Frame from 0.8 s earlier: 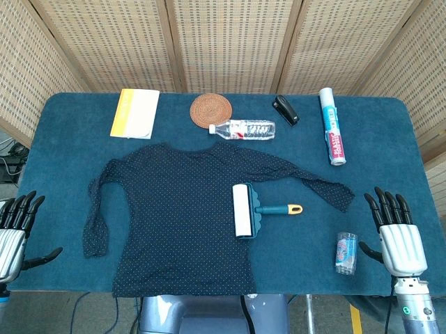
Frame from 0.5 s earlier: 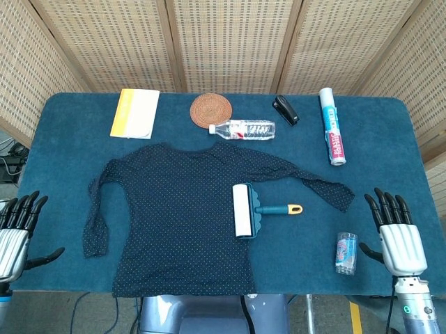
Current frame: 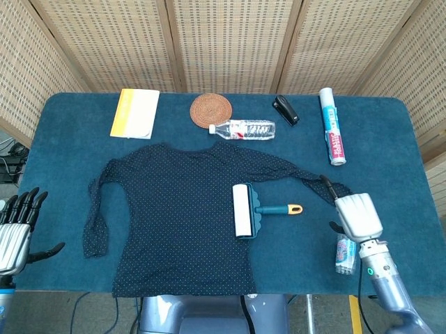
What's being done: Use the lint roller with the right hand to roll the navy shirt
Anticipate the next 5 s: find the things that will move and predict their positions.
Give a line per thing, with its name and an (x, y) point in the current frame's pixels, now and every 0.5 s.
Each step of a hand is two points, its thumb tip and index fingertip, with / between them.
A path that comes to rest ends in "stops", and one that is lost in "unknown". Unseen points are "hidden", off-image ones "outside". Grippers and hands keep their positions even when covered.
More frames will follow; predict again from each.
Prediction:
lint roller: (256, 210) (256, 210) (256, 210) (256, 210) (252, 208) (250, 202) (244, 204) (223, 222) (204, 239) (211, 232) (239, 212)
right hand: (330, 223)/(321, 175) (290, 216)/(281, 186) (279, 218)/(272, 192) (273, 217)/(267, 197) (269, 212)/(262, 194) (266, 201)/(256, 186) (262, 194)/(246, 189) (243, 203)/(224, 205) (223, 217)/(203, 222) (228, 211)/(208, 217) (256, 193)/(236, 199)

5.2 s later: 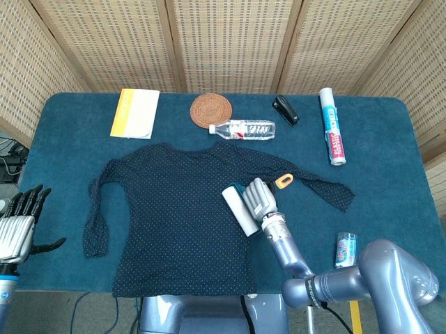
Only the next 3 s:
lint roller: (252, 203) (229, 219) (204, 238) (203, 240) (236, 216) (256, 202) (256, 203)
right hand: (270, 186)/(249, 192) (244, 197)/(225, 207) (217, 213)/(199, 225) (217, 216)/(199, 227) (251, 194)/(232, 203) (276, 186)/(257, 184) (275, 196)/(263, 161)

